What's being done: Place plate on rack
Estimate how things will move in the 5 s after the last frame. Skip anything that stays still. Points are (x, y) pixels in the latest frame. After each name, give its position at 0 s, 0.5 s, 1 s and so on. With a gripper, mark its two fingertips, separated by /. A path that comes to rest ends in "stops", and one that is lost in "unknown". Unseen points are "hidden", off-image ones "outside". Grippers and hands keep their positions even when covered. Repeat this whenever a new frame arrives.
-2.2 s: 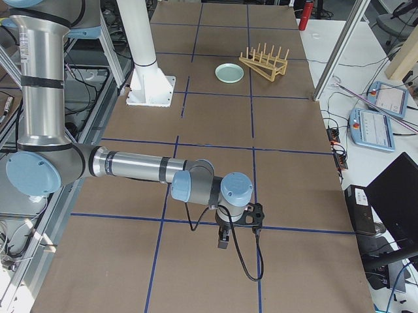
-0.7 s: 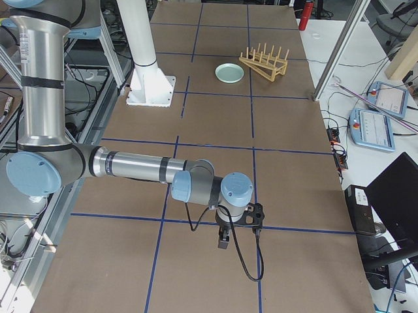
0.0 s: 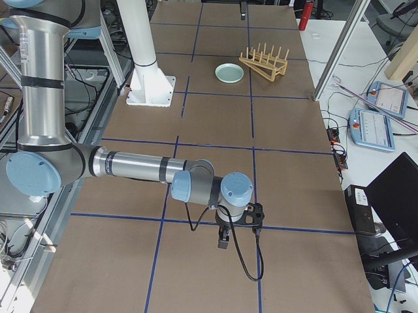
pale green plate: (229, 73) (229, 73) (229, 73) (229, 73) (229, 73) (229, 73) (230, 71) (235, 60) (240, 49) (246, 38) (260, 29)
robot's left gripper: (241, 17)/(242, 23) (234, 43)/(234, 51) (230, 68)/(229, 76) (230, 75)/(229, 84) (227, 78)/(227, 86) (226, 79)/(225, 87) (226, 82)/(225, 87) (226, 84)/(225, 85) (230, 71)/(230, 72) (246, 39)/(246, 39) (263, 15)/(264, 15)

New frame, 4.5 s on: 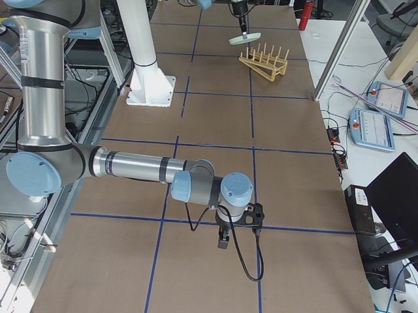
pale green plate: (245, 38) (259, 30) (273, 22) (284, 18) (285, 27) (284, 34) (281, 38) (281, 41) (280, 44) (279, 48) (279, 52)
robot's left gripper: (244, 42)/(244, 42) (262, 17)/(262, 17) (278, 5)/(278, 5) (288, 6)/(288, 5) (289, 17)/(289, 17) (284, 26)/(284, 25) (283, 30)/(283, 29) (282, 34)/(282, 34) (282, 38)/(282, 37) (281, 40)/(282, 39) (277, 44)/(282, 39)

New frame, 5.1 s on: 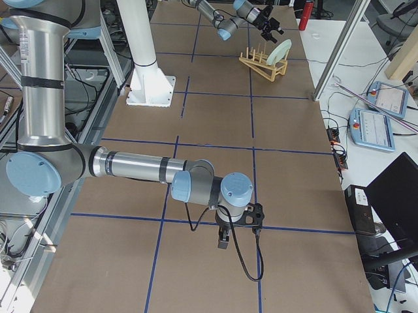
robot's left gripper: (276, 44)/(282, 38) (276, 40)/(280, 35) (273, 23)/(273, 24) (271, 4)/(269, 9) outside/(254, 3) (241, 2)/(239, 7) outside/(234, 0) stops

